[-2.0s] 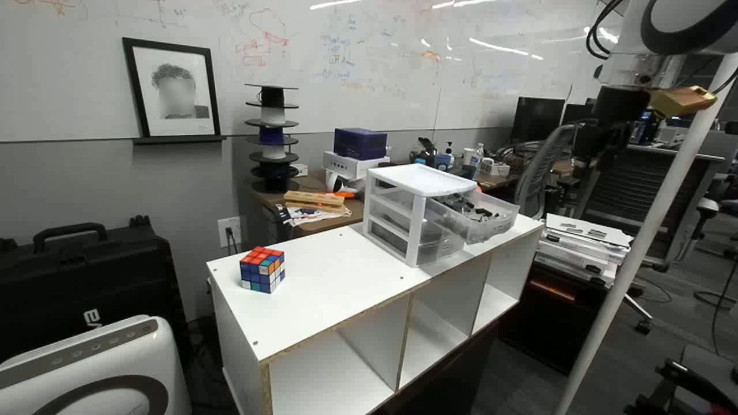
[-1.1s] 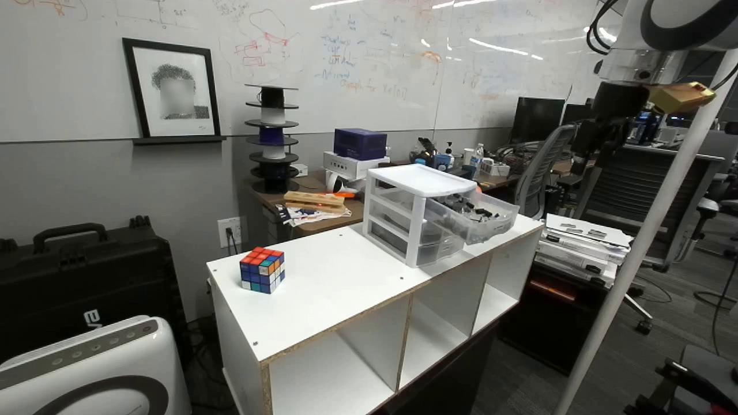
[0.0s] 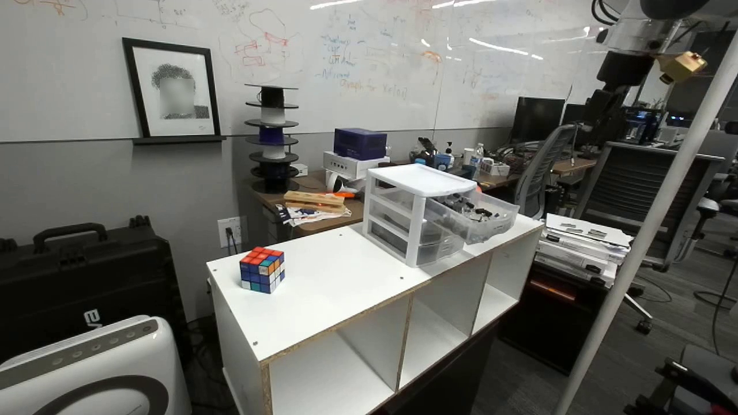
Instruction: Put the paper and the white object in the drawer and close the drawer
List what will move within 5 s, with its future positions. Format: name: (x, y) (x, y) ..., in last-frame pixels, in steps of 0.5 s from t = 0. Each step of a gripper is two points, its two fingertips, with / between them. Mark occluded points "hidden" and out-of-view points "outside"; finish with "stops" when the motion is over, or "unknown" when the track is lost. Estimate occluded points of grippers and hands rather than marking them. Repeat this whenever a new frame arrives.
gripper: (595, 134)/(582, 142) (573, 123)/(568, 132) (532, 148)/(528, 157) (502, 166)/(497, 174) (480, 183)/(472, 193) (463, 195)/(456, 205) (466, 206)/(462, 215) (463, 213)/(461, 218) (463, 213)/(463, 214) (469, 195)/(469, 195) (472, 161)/(472, 161)

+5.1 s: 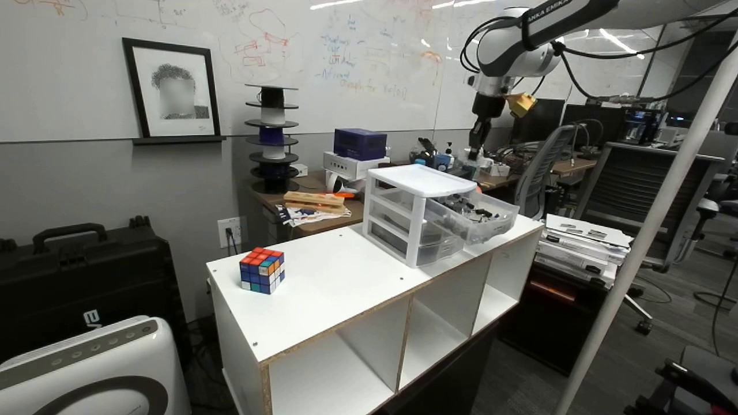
crumpled paper: (470, 165) (492, 150) (507, 159) (498, 183) (488, 194) (476, 201) (468, 206) stops
gripper: (473, 159)/(473, 159) (488, 145)/(488, 145) (507, 155)/(507, 155) (499, 181)/(499, 182) (492, 194)/(492, 195) (474, 192)/(475, 196) (484, 168)/(483, 180) (552, 140)/(540, 147) (571, 160)/(549, 159) (541, 179)/(513, 173) (514, 195)/(484, 186)

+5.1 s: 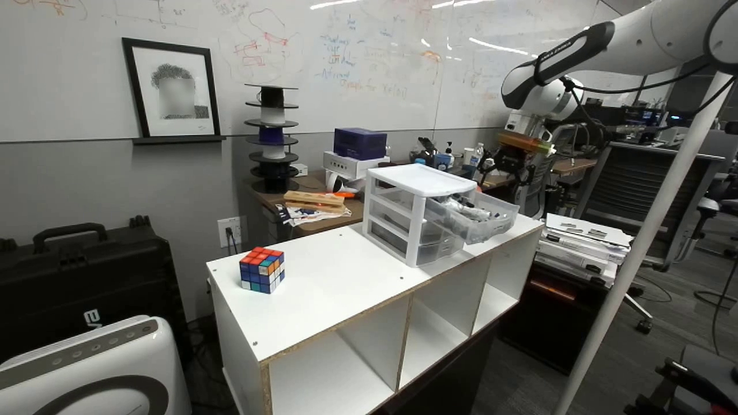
small white object: hidden hidden hidden hidden hidden hidden hidden hidden (505, 169) (506, 150) (509, 150)
gripper: (512, 197)/(483, 188) (506, 213)/(479, 205) (516, 217)/(488, 211) (517, 215)/(489, 211) (510, 218)/(482, 214) (506, 220)/(484, 217) (496, 219)/(489, 218) (496, 218)/(490, 217) (507, 182)/(501, 181) (510, 148)/(503, 148) (501, 133)/(494, 134)

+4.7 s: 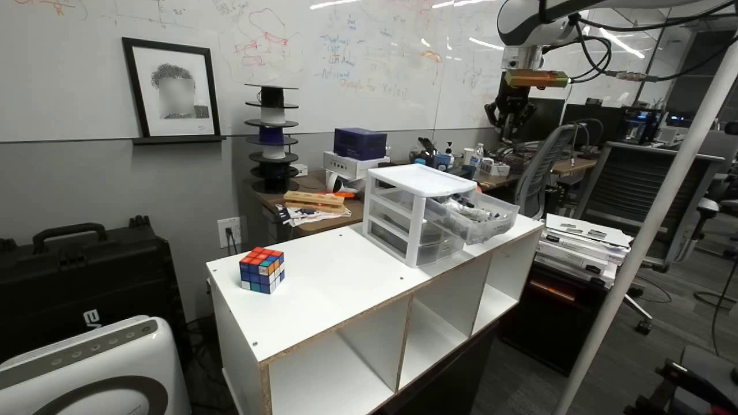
small white object: (506, 141) (510, 154) (514, 168) (515, 194) (505, 201) (495, 192) (486, 203) (483, 208) stops
gripper: (508, 141)/(501, 141) (496, 133)/(490, 135) (498, 157)/(493, 160) (508, 195)/(505, 201) (491, 198)/(487, 202) (484, 186)/(479, 189) (487, 177)/(476, 184) (511, 170)/(485, 182) (554, 169)/(529, 185) (575, 187)/(552, 205) (561, 212)/(544, 227)

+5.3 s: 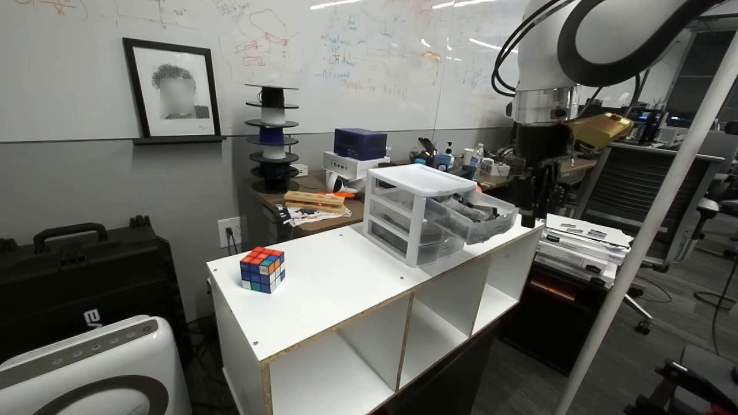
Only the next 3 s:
crumpled paper: (465, 206) (460, 205) (444, 199) (429, 194) hidden hidden hidden
small white object: (483, 209) (477, 208) (466, 205) hidden hidden hidden hidden
clear plastic drawer: (469, 214) (463, 214) (446, 206) (428, 197) (422, 194) stops
gripper: (539, 217)/(528, 226) (514, 225)/(514, 225) (493, 216)/(493, 216) (473, 207)/(473, 207) (467, 201)/(467, 201) (492, 195)/(492, 195) (597, 148)/(597, 148)

